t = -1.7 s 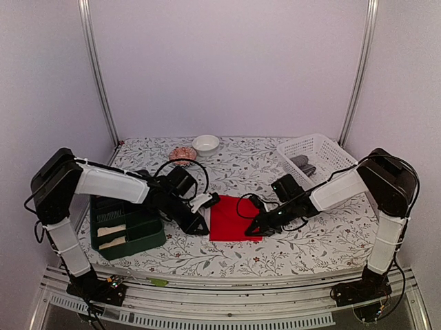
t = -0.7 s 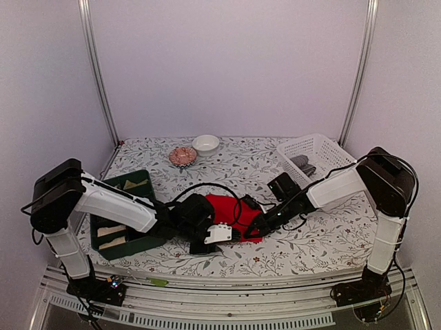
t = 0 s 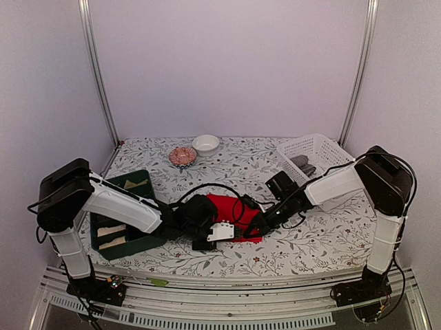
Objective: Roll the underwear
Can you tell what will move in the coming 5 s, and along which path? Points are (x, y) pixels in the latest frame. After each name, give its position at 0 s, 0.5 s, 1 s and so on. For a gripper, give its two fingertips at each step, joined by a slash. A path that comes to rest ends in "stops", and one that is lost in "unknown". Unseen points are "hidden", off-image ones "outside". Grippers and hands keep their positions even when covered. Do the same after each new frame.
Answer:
red underwear: (234, 219) (233, 229) (232, 235) (231, 238) (231, 239) (231, 238) (228, 238) (227, 238) (228, 238) (231, 233) (229, 229)
robot's left gripper: (218, 237)/(218, 238) (214, 251)/(214, 251) (212, 259)/(212, 259) (210, 260)/(210, 260) (210, 259)/(210, 260) (207, 258)/(206, 262) (201, 255)/(200, 264) (198, 252)/(196, 260) (197, 255)/(197, 256) (202, 239)/(202, 240) (205, 219)/(204, 219)
robot's right gripper: (245, 237)/(248, 236) (261, 242)/(266, 238) (253, 248)/(257, 237) (255, 262)/(256, 251) (253, 269)/(252, 258) (248, 263)/(248, 262) (248, 262)/(248, 261) (249, 262)/(249, 261) (250, 261)/(250, 260) (256, 252)/(256, 251) (256, 230)/(256, 229)

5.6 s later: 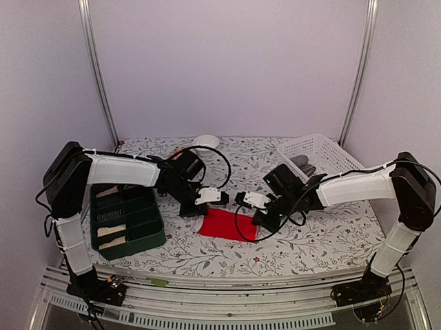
red underwear: (227, 224) (224, 219) (223, 215) (222, 213) (222, 213) (222, 213) (222, 213) (222, 211) (221, 211) (223, 217) (226, 225)
robot's left gripper: (206, 212)/(206, 213) (206, 204)/(207, 208) (197, 182)/(204, 202) (178, 133)/(198, 151) (192, 186)/(199, 192) (196, 201)/(200, 203) (201, 199)/(201, 200) (204, 193)/(204, 193) (200, 189)/(206, 192) (183, 184)/(190, 188) (193, 210)/(197, 212)
robot's right gripper: (253, 222)/(254, 221) (253, 216)/(254, 215) (257, 218)/(263, 208) (249, 192)/(266, 176) (238, 201)/(247, 195) (232, 197)/(239, 195) (236, 194)/(242, 193) (237, 199)/(243, 199) (239, 211)/(246, 211) (245, 220)/(246, 220) (246, 237)/(249, 238)

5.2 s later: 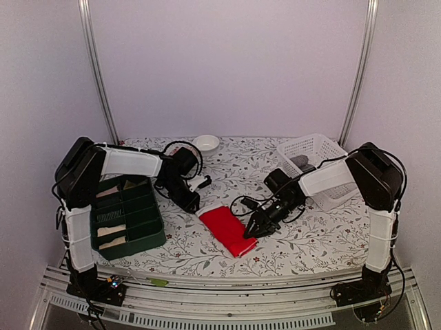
red underwear: (227, 229) (227, 229) (232, 226) (236, 223) stops
robot's left gripper: (194, 210)/(198, 213) (186, 212)/(190, 215) (204, 216)/(207, 220) (217, 190)/(224, 196) (186, 129)/(208, 138) (171, 131)/(194, 136) (164, 134)/(188, 139) (164, 136)/(187, 141) (164, 138)/(187, 143) (176, 167)/(193, 178) (207, 217)/(210, 240)
robot's right gripper: (245, 236)/(249, 238) (249, 224)/(254, 226) (253, 215)/(259, 217) (255, 209)/(262, 211) (242, 184)/(251, 190) (205, 203)/(215, 214) (205, 215)/(217, 228) (213, 189)/(223, 204) (215, 197)/(225, 210) (214, 186)/(224, 197) (236, 202)/(243, 208)

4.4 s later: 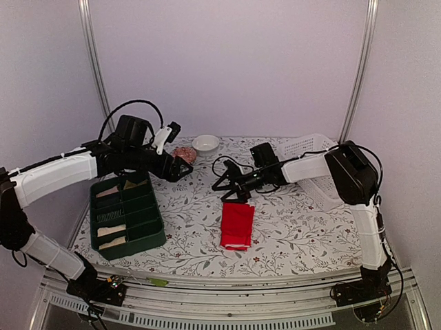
robot's left gripper: (174, 160)/(192, 170) (205, 213)/(208, 235) (221, 237)/(220, 255) (229, 236)/(227, 252) (232, 243)/(232, 244) (236, 247)/(236, 248) (235, 245)/(235, 245) (231, 246)/(231, 247) (226, 248)/(227, 248) (226, 247)/(226, 248) (220, 241)/(222, 245)
robot's right gripper: (214, 188)/(223, 199) (233, 194)/(240, 201) (239, 222)/(240, 223) (238, 236)/(238, 236) (238, 234)/(239, 235) (262, 196)/(273, 194) (281, 184)/(290, 179) (253, 233)/(258, 219) (239, 259)/(239, 239) (231, 252)/(232, 238) (230, 245)/(230, 244)

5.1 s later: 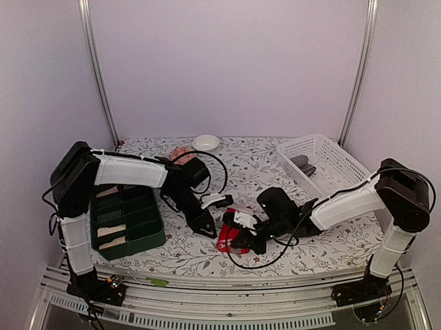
red underwear: (235, 230) (240, 230) (240, 230) (240, 230) (240, 230) (239, 230) (236, 230) (233, 231) (231, 231) (227, 230) (226, 230)
robot's left gripper: (212, 230)/(215, 237) (206, 210)/(210, 223) (229, 241)/(229, 255) (237, 244)/(237, 248) (238, 244)/(237, 246) (235, 241)/(235, 242) (232, 241)/(232, 242) (230, 243)/(230, 244) (212, 202)/(216, 215) (193, 173)/(204, 197) (207, 231)/(208, 255)
robot's right gripper: (233, 244)/(233, 243) (242, 239)/(242, 238) (239, 239)/(239, 239) (239, 239)/(240, 239) (257, 215)/(264, 209) (257, 242)/(263, 227) (239, 247)/(243, 231) (235, 246)/(236, 242) (235, 245)/(236, 243) (229, 241)/(229, 240) (231, 239)/(231, 239)

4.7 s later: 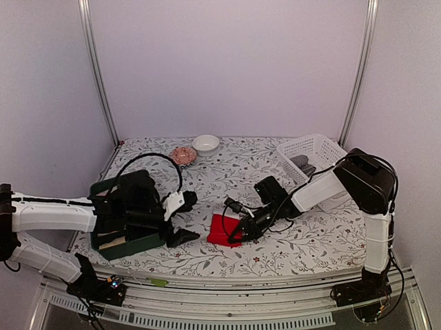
robot's left gripper: (192, 210)/(199, 237) (213, 234)/(213, 255) (224, 232)/(223, 246) (226, 235)/(226, 238) (221, 237)/(221, 240) (224, 233)/(224, 234) (223, 233)/(223, 234) (222, 233)/(222, 234) (218, 228)/(218, 233) (201, 204)/(203, 219) (216, 222)/(217, 241)
robot's right gripper: (230, 241)/(230, 241) (230, 238)/(230, 238) (229, 238)/(230, 238) (232, 235)/(233, 236) (250, 221)/(255, 217) (237, 245)/(241, 231) (225, 248)/(227, 231) (223, 245)/(225, 230) (223, 238)/(223, 235) (231, 241)/(232, 239) (233, 237)/(234, 237)

